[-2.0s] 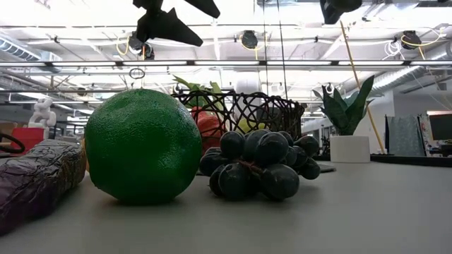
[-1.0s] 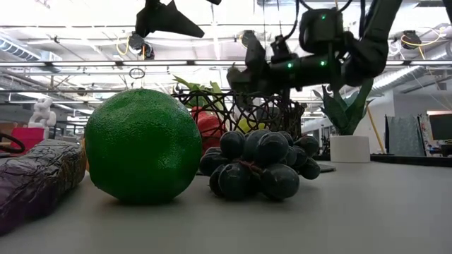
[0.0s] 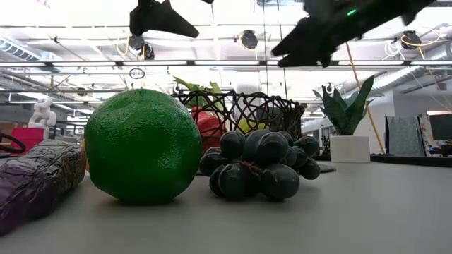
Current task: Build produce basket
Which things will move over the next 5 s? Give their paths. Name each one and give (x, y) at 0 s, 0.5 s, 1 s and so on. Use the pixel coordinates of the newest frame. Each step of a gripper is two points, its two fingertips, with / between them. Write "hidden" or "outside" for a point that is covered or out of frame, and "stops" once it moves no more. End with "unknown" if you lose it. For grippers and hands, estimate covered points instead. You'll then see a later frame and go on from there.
yellow lemon: (114, 152) (114, 152) (114, 152) (122, 139) (161, 74) (198, 17) (216, 0) (218, 0) (219, 0) (223, 0) (231, 6)
robot's left gripper: (199, 34)/(214, 1) (190, 37)/outside (119, 107)/(111, 102) (121, 147)/(113, 156) (131, 138)/(127, 138) (210, 13)/outside outside outside outside outside (228, 15)/outside
robot's right gripper: (274, 55)/(281, 64) (351, 17)/(332, 40) (356, 17)/(335, 40) (358, 20)/(336, 43) (358, 21)/(337, 44) (357, 20)/(336, 43) (356, 18)/(335, 42) (353, 15)/(332, 37) (353, 15)/(332, 37) (349, 17)/(330, 39) (341, 2)/(324, 27)

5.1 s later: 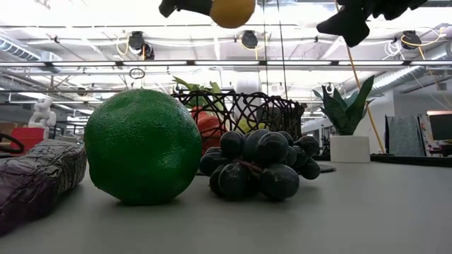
yellow lemon: (232, 8) (230, 24) (227, 37) (221, 57) (211, 90) (212, 127) (212, 127) (212, 127) hidden hidden hidden
green lime: (143, 147) (143, 147) (143, 147) (143, 147) (143, 147) (143, 147) (143, 147) (143, 147) (142, 146) (141, 146) (149, 114)
robot's left gripper: (228, 18)/outside (227, 37)/(243, 24) (224, 41)/(239, 32) (219, 58)/(233, 53) (208, 91)/(222, 89) (209, 88)/(232, 82) (217, 57)/(235, 44) (218, 41)/(233, 26) (219, 25)/(232, 3) (217, 21)/outside (217, 20)/outside
robot's right gripper: (340, 2)/(323, 28) (345, 26)/(325, 48) (345, 26)/(325, 48) (345, 27)/(325, 48) (345, 27)/(325, 48) (343, 23)/(323, 45) (317, 6)/(295, 39) (273, 9)/(249, 57) (152, 3)/(187, 63) (151, 90)/(194, 115) (152, 125)/(187, 143)

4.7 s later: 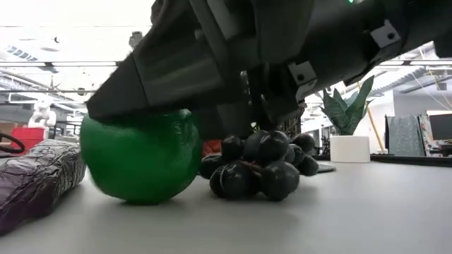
green lime: (141, 145) (155, 93) (167, 51) hidden hidden hidden hidden hidden hidden hidden hidden
robot's right gripper: (145, 106)/(188, 131) (155, 130)/(187, 145) (188, 2)/(202, 46) outside outside outside outside outside outside outside outside

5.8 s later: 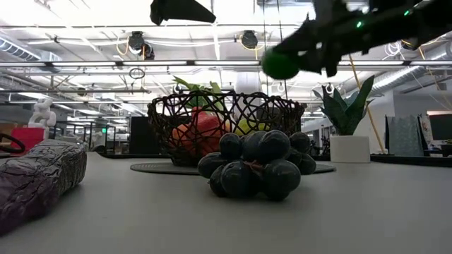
green lime: (280, 63) (274, 107) (273, 116) stops
purple sweet potato: (35, 182) (35, 182) (35, 182) (35, 182) (35, 178) (56, 151) (109, 94) (161, 37) (186, 19) (193, 14) (198, 18)
robot's left gripper: (216, 19)/outside (217, 27)/(230, 4) (182, 23)/outside (59, 98)/(106, 48) (17, 179)/(85, 152) (77, 181)/(108, 169) (132, 104)/(150, 85) (178, 33)/(185, 16) (206, 8)/(205, 6) (208, 5)/(203, 10) (211, 13)/(207, 17)
robot's right gripper: (279, 48)/(286, 62) (275, 63)/(283, 78) outside/(297, 27) (330, 2)/(312, 31) (331, 2)/(313, 32) (331, 3)/(313, 31) (332, 7)/(313, 35) stops

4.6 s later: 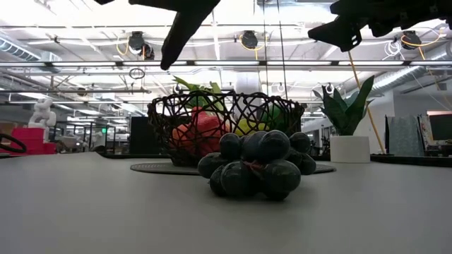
purple sweet potato: (194, 13) (199, 20) (215, 9) (225, 5) (219, 29) (204, 84) (193, 118) (189, 119) stops
robot's left gripper: (209, 5)/(203, 11) (212, 16)/(210, 19) (226, 5)/outside (229, 10)/outside (219, 21)/(229, 11) (216, 70)/(229, 63) (207, 70)/(230, 59) (202, 15)/outside outside outside outside
robot's right gripper: (333, 9)/(313, 33) (333, 9)/(313, 34) (333, 9)/(313, 34) (332, 9)/(313, 34) (332, 9)/(313, 34) (333, 9)/(313, 34) (337, 21)/(318, 46) (339, 17)/(320, 47) (344, 46)/(313, 76) (311, 107)/(287, 114) (301, 115)/(276, 125)

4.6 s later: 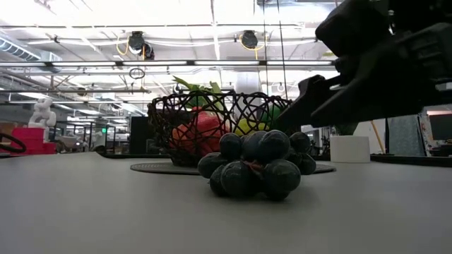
bunch of dark grapes: (257, 164) (257, 164) (254, 164) (254, 164) (256, 160) (304, 61) (368, 0) (417, 1) (388, 6) (381, 0) (374, 0)
robot's right gripper: (317, 115)/(287, 121) (303, 120)/(276, 131) (293, 141)/(276, 146) (283, 125)/(273, 133) (277, 116)/(277, 117) outside outside outside outside outside outside

